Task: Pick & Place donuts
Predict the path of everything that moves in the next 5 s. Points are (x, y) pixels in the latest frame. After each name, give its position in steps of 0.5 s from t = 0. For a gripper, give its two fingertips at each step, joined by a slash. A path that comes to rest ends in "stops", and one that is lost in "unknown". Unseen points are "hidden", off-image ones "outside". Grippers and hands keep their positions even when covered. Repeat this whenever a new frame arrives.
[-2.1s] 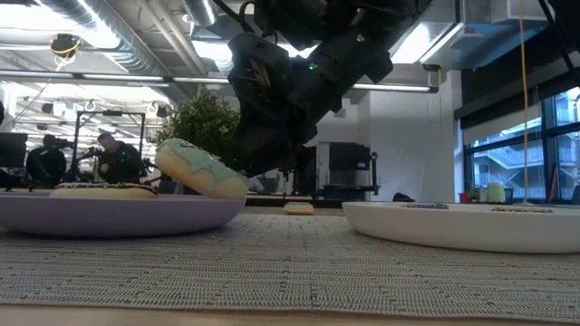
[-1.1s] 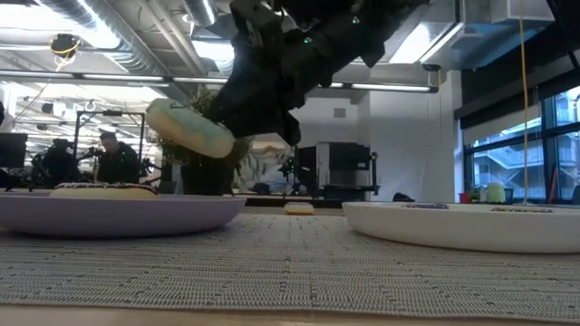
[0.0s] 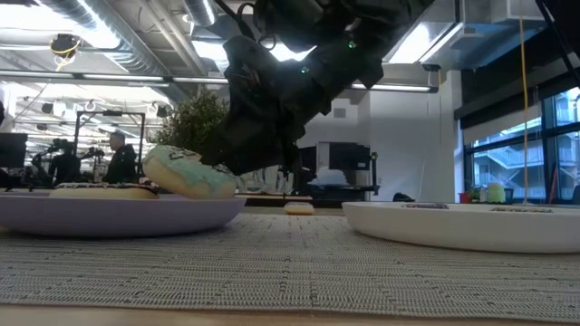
robot's right gripper: (206, 165)/(214, 175) (206, 165)/(214, 176) (201, 155)/(218, 175) (320, 113)/(331, 125) (375, 174)/(389, 175) (377, 200)/(389, 200) (381, 208)/(390, 206) (385, 203)/(392, 199) (390, 212)/(398, 208) (396, 212)/(397, 211) (389, 179)/(390, 179)

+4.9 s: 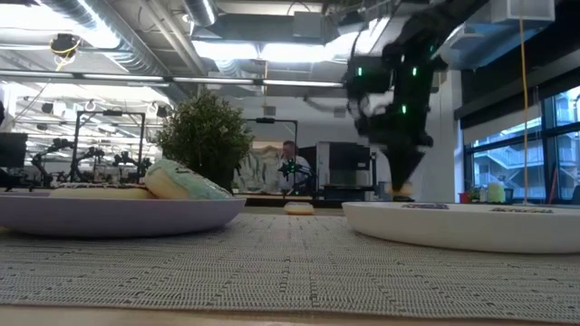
small orange donut: (399, 189) (390, 148) (388, 140) (393, 197) (390, 195) (390, 189) (389, 195) (388, 202) (388, 207) stops
robot's right gripper: (396, 190)/(397, 189) (393, 147)/(394, 148) (388, 137)/(388, 140) (394, 204)/(394, 205) (391, 189)/(389, 195) (400, 189)/(396, 193) (395, 172)/(392, 177) (336, 116)/(339, 125) (307, 133)/(315, 140) (298, 167)/(310, 173) (300, 177)/(316, 181)

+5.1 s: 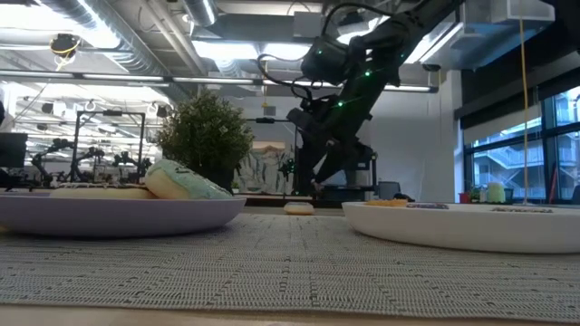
blue sprinkled donut: (299, 208) (299, 208) (299, 208) (304, 203) (323, 178) (374, 144) (442, 177) (463, 218) (465, 215) (463, 198) (448, 195)
robot's right gripper: (301, 177)/(316, 182) (299, 201)/(313, 204) (301, 210)/(314, 213) (306, 212)/(311, 213) (325, 180)/(328, 181) (371, 138)/(373, 141) (442, 182)/(441, 184) (458, 225)/(457, 224) (461, 216)/(457, 216) (462, 202)/(456, 203) (449, 198)/(448, 200)

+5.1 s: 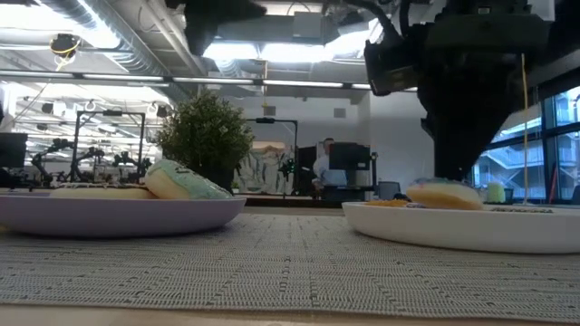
blue sprinkled donut: (445, 195) (419, 186) (413, 186) (407, 189) (405, 200) stops
robot's left gripper: (267, 13)/outside (301, 99)/(308, 80) (365, 129)/(381, 111) (364, 158)/(382, 144) (362, 179)/(381, 168) (352, 124)/(367, 111) (189, 53)/(194, 35) (138, 41)/(143, 19) (32, 106)/(48, 102) outside/(5, 181) outside
robot's right gripper: (441, 197)/(441, 199) (412, 187)/(417, 193) (413, 189)/(418, 193) (406, 186)/(412, 191) (403, 179)/(409, 184) (389, 105)/(396, 116) (421, 81)/(422, 89) (414, 99)/(412, 108) (416, 95)/(416, 107) (404, 91)/(405, 104) (404, 91)/(405, 104)

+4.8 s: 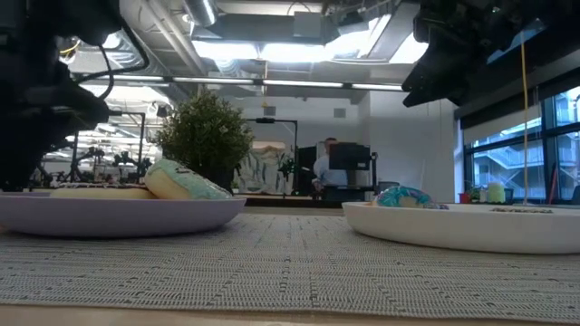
mint green frosted donut: (188, 185) (188, 185) (189, 185) (199, 185) stops
brown and white donut: hidden hidden hidden (64, 122) (214, 45) (303, 12) (325, 17) stops
purple plate: (116, 215) (116, 215) (118, 215) (128, 215) stops
robot's left gripper: outside/(9, 199) outside outside (31, 142)/(32, 142) (209, 52)/(210, 51) (297, 10)/(298, 9) (312, 24)/(312, 23) (312, 16)/(312, 15) (316, 13)/(316, 12) (314, 14)/(315, 14) (309, 19)/(315, 12)
robot's right gripper: (404, 91)/(405, 104) (404, 92)/(405, 104) (404, 92)/(405, 104) (394, 79)/(396, 93) (369, 13)/(368, 40) outside outside/(336, 16) (323, 4)/(331, 19) (323, 3)/(327, 11) (326, 8)/(327, 11) (326, 10)/(327, 10)

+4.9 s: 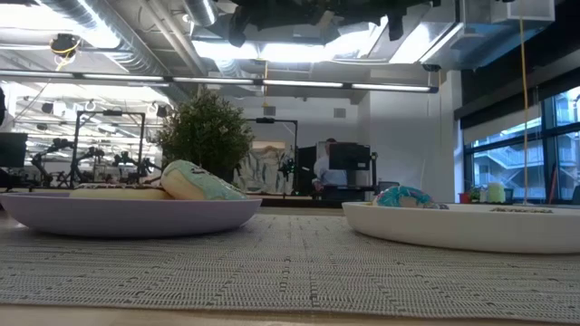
small orange donut: (388, 207) (388, 207) (388, 207) (388, 207) (388, 207) (390, 205) (395, 206) (400, 207) (404, 207) (408, 207) (411, 207)
brown and white donut: (325, 21) (326, 19) (326, 18) (500, 58) (506, 131) (515, 172) (518, 192) (519, 199) (523, 204) (527, 210) (527, 213)
white plate: (471, 225) (471, 225) (471, 225) (471, 225) (471, 225) (473, 224) (476, 225) (480, 226) (483, 226) stops
robot's left gripper: (310, 18)/(314, 13) (305, 20)/(316, 5) outside outside outside outside outside outside outside (272, 0)/outside outside
robot's right gripper: (326, 9)/(326, 9) (328, 11)/(328, 11) (335, 18)/(335, 18) (500, 45)/(500, 46) (508, 118)/(508, 119) (515, 153)/(515, 154) (521, 189)/(521, 190) (528, 184)/(524, 206) (523, 184)/(518, 209) (518, 193)/(512, 214) (503, 204)/(498, 211)

